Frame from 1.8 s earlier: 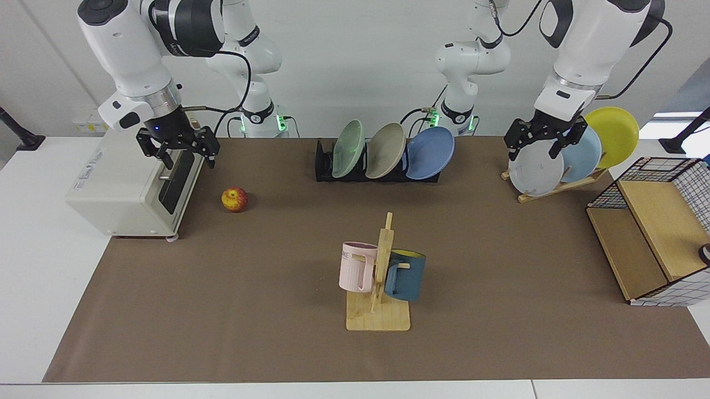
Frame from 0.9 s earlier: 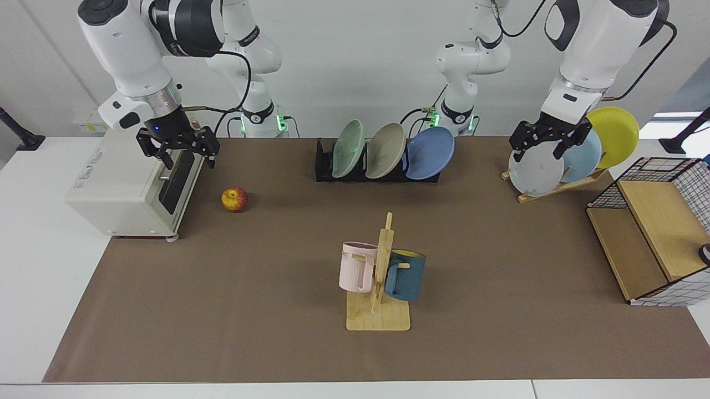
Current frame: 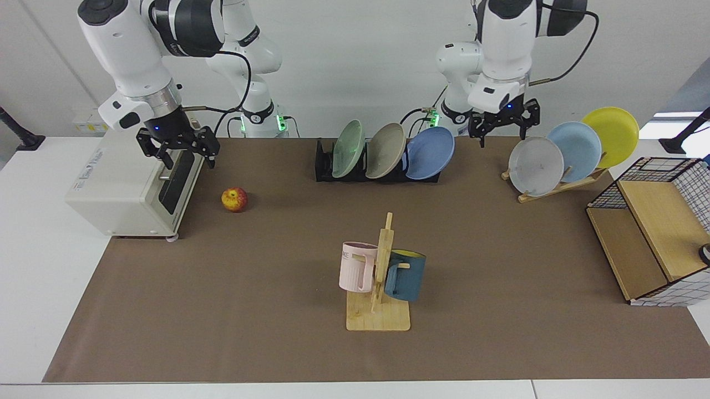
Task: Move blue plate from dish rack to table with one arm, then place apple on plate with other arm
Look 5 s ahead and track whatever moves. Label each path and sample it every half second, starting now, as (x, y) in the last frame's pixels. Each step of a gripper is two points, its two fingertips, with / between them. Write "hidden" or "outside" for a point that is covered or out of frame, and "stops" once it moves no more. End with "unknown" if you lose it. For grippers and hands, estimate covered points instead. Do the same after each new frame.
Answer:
blue plate: (428, 153) (428, 153) (428, 153) (428, 153) (428, 153) (428, 153) (429, 153) (431, 149) (438, 147) (445, 162) (395, 194)
right gripper: (483, 146)/(522, 140) (464, 141)/(501, 131) (446, 145)/(478, 132) (438, 150)/(467, 138) (439, 150)/(463, 142) (444, 150)/(459, 146) (449, 145)/(455, 143) (448, 134)/(454, 132) (455, 130)/(461, 128) (469, 146)/(475, 143) (423, 186)/(428, 184)

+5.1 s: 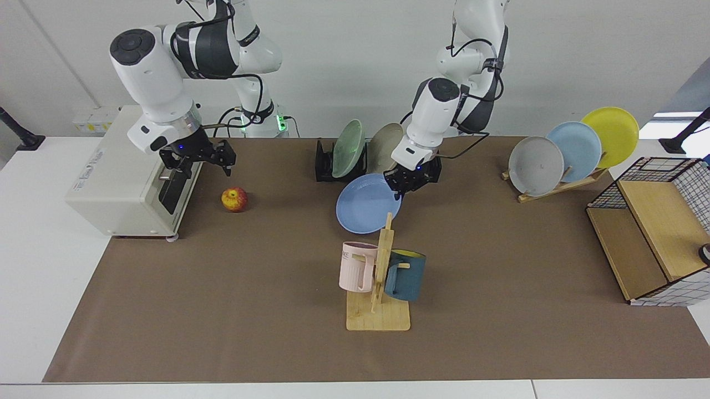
red and yellow apple: (234, 199) (234, 199) (234, 199) (234, 199) (235, 199) (246, 199) (289, 198) (337, 198) (365, 207) stops
left gripper: (189, 177)/(229, 175) (200, 185)/(237, 182) (211, 196)/(245, 194) (218, 203)/(251, 201) (222, 205)/(250, 204) (234, 204)/(262, 203) (278, 204)/(305, 203) (325, 203)/(352, 204) (352, 209)/(379, 210) (339, 209)/(372, 210) (311, 206)/(348, 204)
right gripper: (396, 198)/(401, 197) (388, 203)/(394, 203) (387, 205)/(403, 206) (409, 208)/(436, 206) (456, 195)/(491, 190) (514, 174)/(551, 168) (549, 162)/(587, 157) stops

